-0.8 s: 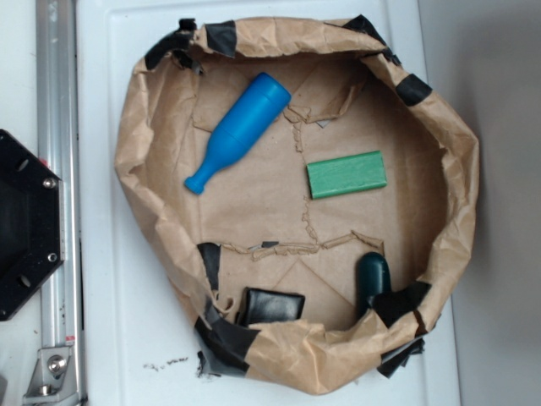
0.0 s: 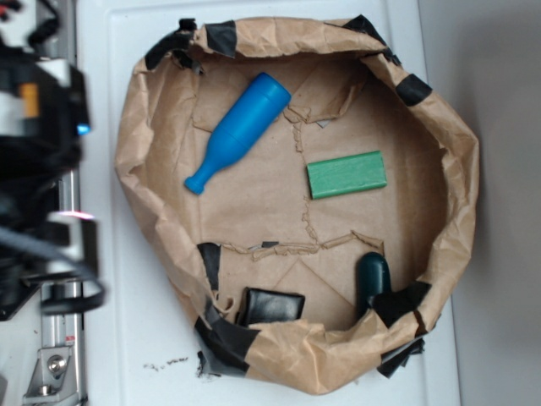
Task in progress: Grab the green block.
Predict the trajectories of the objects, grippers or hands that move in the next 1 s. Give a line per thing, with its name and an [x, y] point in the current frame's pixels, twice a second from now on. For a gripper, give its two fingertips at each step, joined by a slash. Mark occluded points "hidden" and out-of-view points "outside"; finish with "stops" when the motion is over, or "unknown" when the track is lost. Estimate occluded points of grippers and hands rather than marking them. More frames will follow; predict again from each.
black robot gripper: [79, 110]/[83, 235] [248, 121]/[235, 235] [330, 124]/[311, 231]

